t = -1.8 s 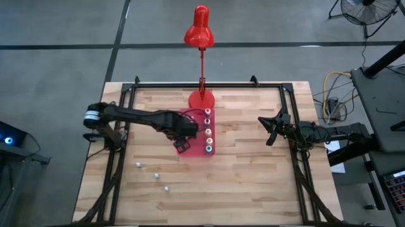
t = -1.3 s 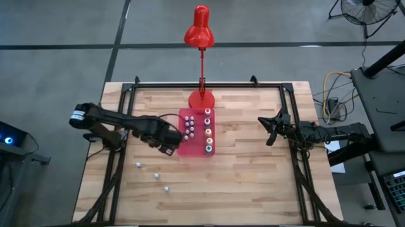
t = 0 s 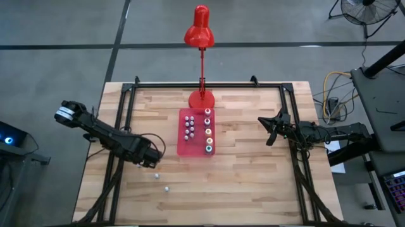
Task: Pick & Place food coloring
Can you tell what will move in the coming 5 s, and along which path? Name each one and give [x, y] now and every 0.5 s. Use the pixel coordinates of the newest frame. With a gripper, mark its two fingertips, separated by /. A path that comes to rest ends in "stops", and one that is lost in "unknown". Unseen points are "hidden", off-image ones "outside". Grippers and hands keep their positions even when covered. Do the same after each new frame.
robot's left gripper: [136, 162]/[145, 165] [136, 164]/[144, 167] [140, 165]/[141, 165] [151, 152]/[152, 152] [170, 136]/[171, 137] [185, 137]/[185, 138] [191, 138]/[191, 139] [189, 139]/[189, 140] [187, 143]/[187, 144] stops

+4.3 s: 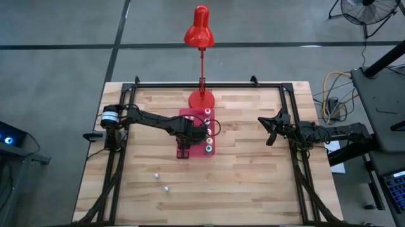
robot's left gripper: [187, 143]/[187, 144] [187, 141]/[187, 145] [186, 137]/[187, 141] [172, 145]/[175, 148] [157, 162]/[161, 164] [156, 172]/[160, 174] [157, 176]/[161, 178] [158, 176]/[160, 176] [160, 175]/[161, 175] [162, 169]/[163, 169] [170, 152]/[170, 153]

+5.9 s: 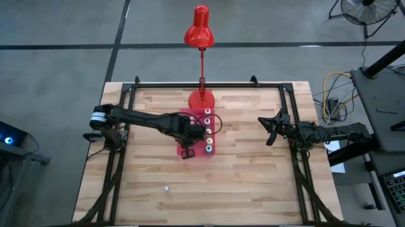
robot's left gripper: [190, 139]/[190, 140] [195, 139]/[194, 141] [195, 141]/[195, 142] [195, 141]/[195, 143] [195, 141]/[195, 143] [195, 140]/[195, 144] [195, 138]/[195, 143] [193, 140]/[193, 146] [178, 162]/[182, 166] [166, 184]/[170, 187] [166, 188]/[170, 192]

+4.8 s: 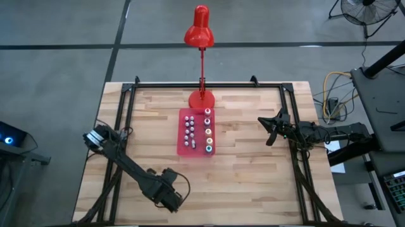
robot's left gripper: [164, 187]/[168, 191] [168, 190]/[172, 194] [170, 190]/[171, 191] [179, 165]/[180, 167] [187, 144]/[187, 145] [187, 144]/[187, 146] [191, 148]/[191, 149] stops

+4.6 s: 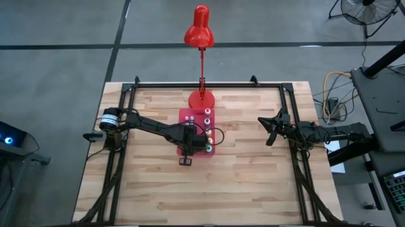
robot's left gripper: [193, 149]/[193, 150] [192, 148]/[192, 151] [192, 146]/[192, 151] [195, 142]/[194, 147] [189, 134]/[189, 139] [170, 133]/[171, 137] [163, 134]/[165, 138] [163, 131]/[164, 135] [162, 122]/[164, 126] [160, 118]/[161, 122] [160, 118]/[161, 121]

